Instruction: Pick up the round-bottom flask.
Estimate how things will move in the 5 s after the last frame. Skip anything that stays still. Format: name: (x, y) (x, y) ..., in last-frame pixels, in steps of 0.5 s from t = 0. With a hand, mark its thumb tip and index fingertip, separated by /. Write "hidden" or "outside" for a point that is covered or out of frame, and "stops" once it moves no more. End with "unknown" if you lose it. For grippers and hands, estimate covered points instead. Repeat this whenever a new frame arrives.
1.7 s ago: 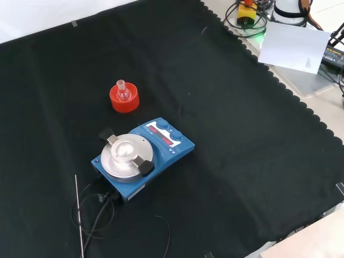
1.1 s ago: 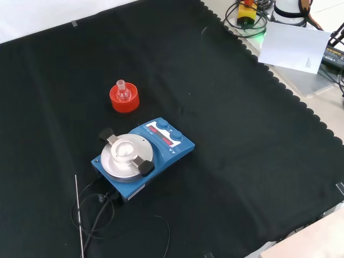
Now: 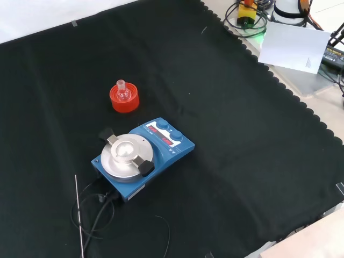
white five-fingered robot hand: outside outside (131, 23)/(102, 13) outside (119, 21)/(91, 9) (126, 50)/(98, 42) (127, 64)/(100, 57) (129, 72)/(102, 66) (130, 79)/(104, 74) (129, 83)/(104, 79) (128, 85)/(105, 81)

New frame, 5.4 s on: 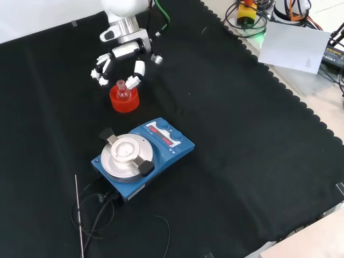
white five-fingered robot hand: (127, 87)/(105, 83) (127, 88)/(107, 85) (125, 88)/(107, 84) (124, 88)/(109, 85) (124, 87)/(115, 84) (122, 81)/(117, 78) (124, 77)/(120, 74) (122, 84)/(113, 80) (120, 92)/(103, 88) (121, 94)/(104, 90) (121, 95)/(104, 91)

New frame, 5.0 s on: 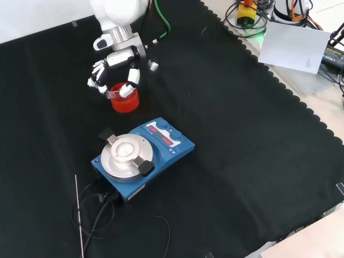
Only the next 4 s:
clear glass round-bottom flask: (119, 95) (119, 95) (119, 95) (119, 95) (120, 95) (119, 93) (120, 90) (124, 83) (123, 75)
white five-fingered robot hand: (121, 95)/(104, 91) (119, 97)/(102, 93) (119, 98)/(102, 95) (118, 99)/(107, 97) (118, 98)/(110, 95) (120, 94)/(111, 89) (123, 87)/(114, 82) (127, 80)/(118, 74) (126, 73)/(117, 67)

